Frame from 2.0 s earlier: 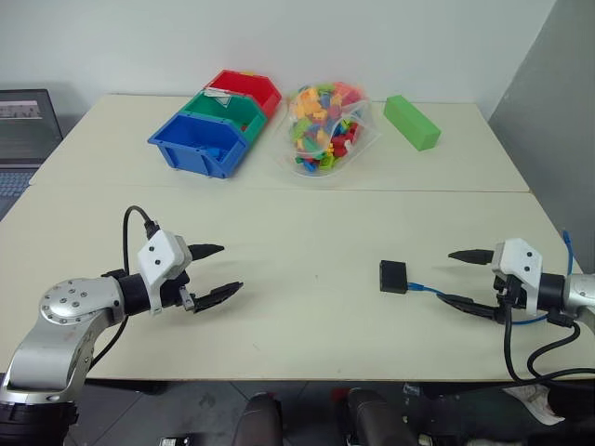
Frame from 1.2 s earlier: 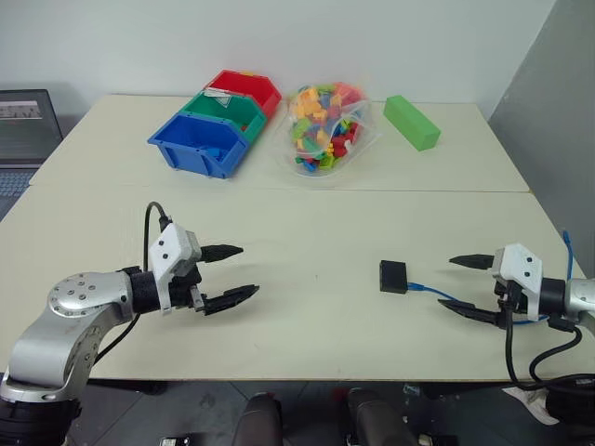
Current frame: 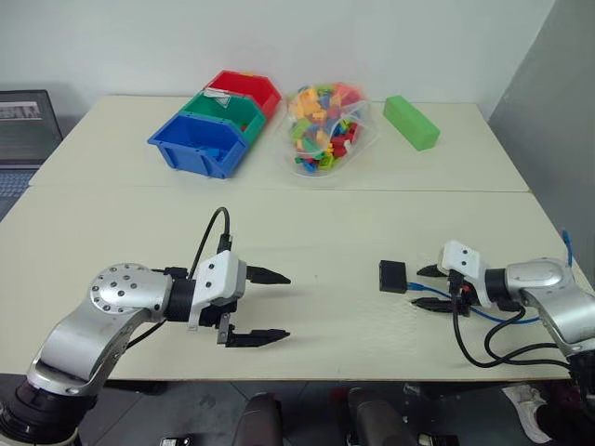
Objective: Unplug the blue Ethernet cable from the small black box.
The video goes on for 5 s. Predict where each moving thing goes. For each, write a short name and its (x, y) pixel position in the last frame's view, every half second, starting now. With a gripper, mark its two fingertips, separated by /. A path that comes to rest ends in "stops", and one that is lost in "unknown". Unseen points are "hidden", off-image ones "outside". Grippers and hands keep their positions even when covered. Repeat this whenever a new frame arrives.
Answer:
small black box: (393, 277) (394, 269) (343, 230) (303, 222) (297, 222) (298, 228) (291, 236) stops
blue Ethernet cable: (507, 293) (507, 291) (472, 247) (427, 243) (422, 242) (422, 244) (412, 251) (411, 254) (410, 256) (409, 258) (408, 261)
left gripper: (291, 282)/(290, 334) (288, 282)/(288, 332) (282, 235)/(292, 259) (292, 220)/(302, 236) (297, 220)/(301, 226) (299, 227)/(303, 231) (291, 235)/(294, 240) stops
right gripper: (416, 272)/(410, 302) (411, 276)/(408, 283) (360, 233)/(359, 241) (322, 225)/(322, 233) (317, 224)/(318, 233) (318, 230)/(318, 239) (337, 219)/(333, 251) (317, 238)/(311, 256) (313, 237)/(307, 252) (310, 239)/(306, 250) (308, 242)/(304, 248)

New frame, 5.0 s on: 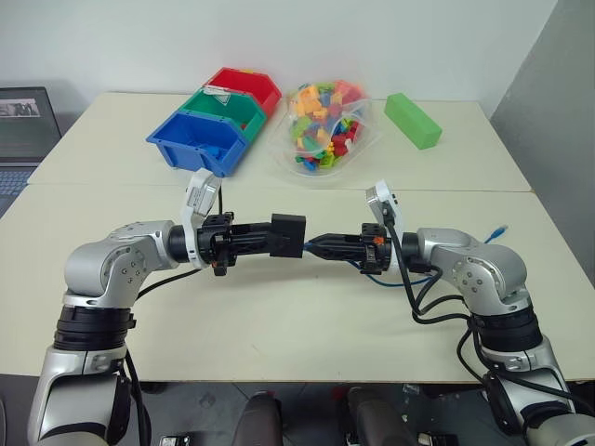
small black box: (287, 236) (291, 246) (292, 248) (279, 242) stops
right gripper: (308, 242)/(304, 248) (313, 252)/(311, 259) (315, 254)/(313, 261) (328, 233)/(324, 244) (311, 239)/(305, 250) (305, 244)/(298, 256) (305, 244)/(299, 256) (305, 244)/(300, 255) (307, 242)/(301, 254) (307, 242)/(302, 252) (317, 246)/(312, 252)

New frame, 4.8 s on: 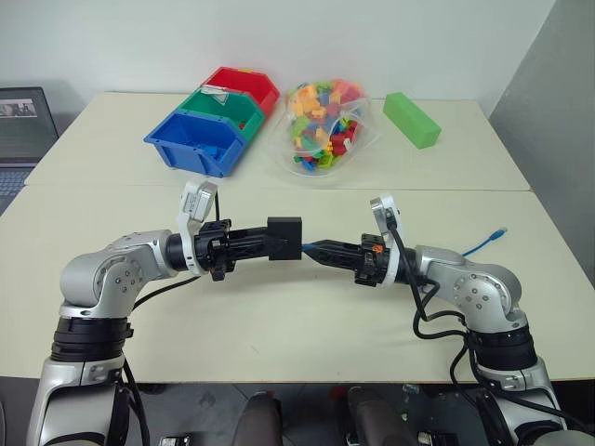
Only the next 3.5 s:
small black box: (284, 239) (275, 240) (268, 240) (256, 213) (227, 196) (216, 210) (213, 216) (214, 216)
blue Ethernet cable: (405, 261) (409, 264) (415, 253) (417, 245) stops
left gripper: (284, 237)/(288, 242) (275, 238)/(278, 244) (268, 238)/(271, 243) (256, 210)/(262, 216) (223, 194)/(237, 201) (210, 207)/(233, 216) (181, 219)/(214, 231) (158, 222)/(194, 242)
right gripper: (309, 244)/(304, 251) (329, 249)/(325, 255) (353, 229)/(348, 232) (358, 208)/(346, 224) (337, 211)/(320, 239) (323, 216)/(307, 246) (340, 219)/(325, 248) (375, 221)/(363, 250)

